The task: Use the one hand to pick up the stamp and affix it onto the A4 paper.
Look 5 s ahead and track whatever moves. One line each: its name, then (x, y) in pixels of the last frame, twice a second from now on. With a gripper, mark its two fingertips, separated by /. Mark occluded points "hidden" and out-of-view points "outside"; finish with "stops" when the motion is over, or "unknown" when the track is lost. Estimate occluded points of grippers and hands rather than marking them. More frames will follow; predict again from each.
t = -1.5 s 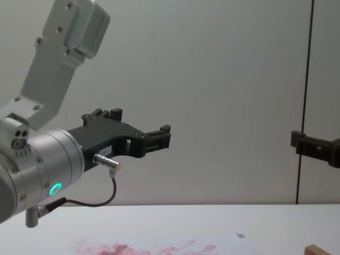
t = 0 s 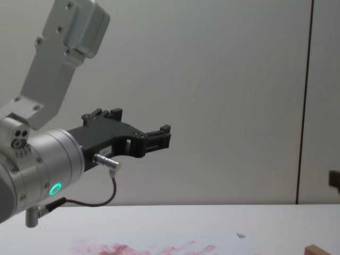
wooden stamp: (319, 253) (319, 253) (319, 253) (319, 253) (319, 253) (309, 243) (284, 218) (246, 210) (215, 237) hidden (206, 237)
right gripper: (331, 178)/(339, 166) (337, 224)/(339, 210) (317, 253)/(339, 239) outside outside outside (269, 214)/(285, 208) (241, 216)/(257, 211) (212, 240)/(227, 238) outside outside

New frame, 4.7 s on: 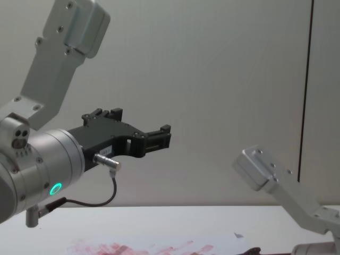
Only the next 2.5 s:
wooden stamp: hidden (214, 220) (267, 214) (319, 222) (329, 247) (326, 253)
right gripper: outside (214, 217)/(229, 211) (263, 220)/(278, 214) (315, 228)/(330, 222) (328, 254)/(339, 248) outside

